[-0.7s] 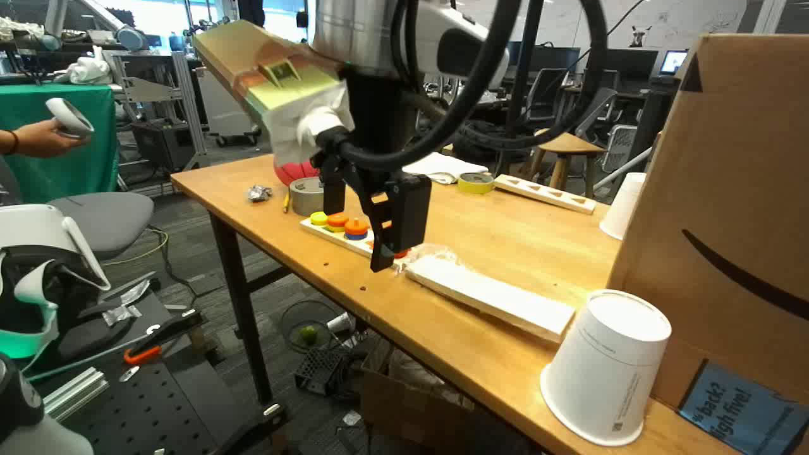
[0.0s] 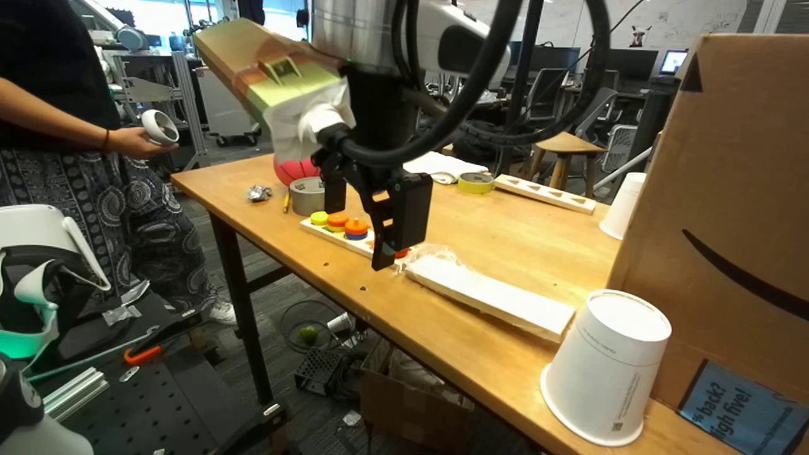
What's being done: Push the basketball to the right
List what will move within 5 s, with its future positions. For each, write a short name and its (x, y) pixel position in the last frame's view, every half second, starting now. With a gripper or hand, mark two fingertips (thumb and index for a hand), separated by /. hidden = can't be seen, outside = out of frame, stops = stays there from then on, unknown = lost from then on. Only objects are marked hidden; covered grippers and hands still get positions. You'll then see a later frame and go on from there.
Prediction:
human hand on the left: (152, 130)/(176, 145) outside outside outside (4, 104)/(13, 112) (62, 129)/(86, 130) (103, 145)/(125, 144) (131, 152)/(152, 149) (142, 158)/(163, 155) (147, 158)/(168, 154) (152, 168)/(172, 164)
human hand on the right: outside outside (48, 87)/(57, 80) (33, 88)/(53, 97) outside outside outside outside outside outside outside
gripper: (381, 268)/(336, 218) (381, 268)/(336, 218) (381, 268)/(336, 218) (379, 269)/(333, 219) (390, 197)/(336, 173) (332, 123)/(285, 113) (242, 123)/(198, 113) (213, 144)/(170, 137) (228, 139)/(186, 132) (227, 140)/(187, 133) (248, 139)/(209, 133)

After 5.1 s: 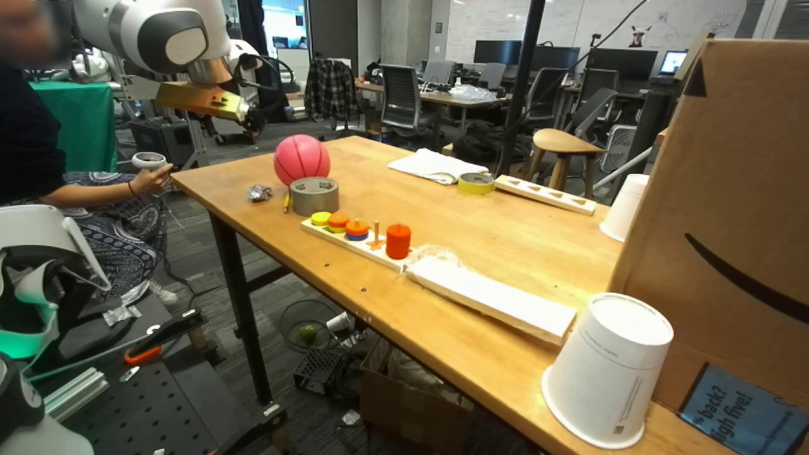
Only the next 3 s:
pink basketball: (302, 162) (314, 165) (392, 191) (476, 218) (559, 245) (506, 224) (453, 202)
human hand on the left: (153, 169)/(172, 166) (126, 173)/(147, 173) (95, 164)/(118, 165) (63, 154)/(88, 156) (32, 144)/(58, 147) (38, 144)/(64, 147) (44, 144)/(69, 148)
gripper: (252, 140)/(213, 134) (303, 151)/(266, 148) (423, 143)/(382, 151) (499, 70)/(450, 100) (407, 125)/(362, 148) (366, 173)/(324, 187) (365, 176)/(323, 189)

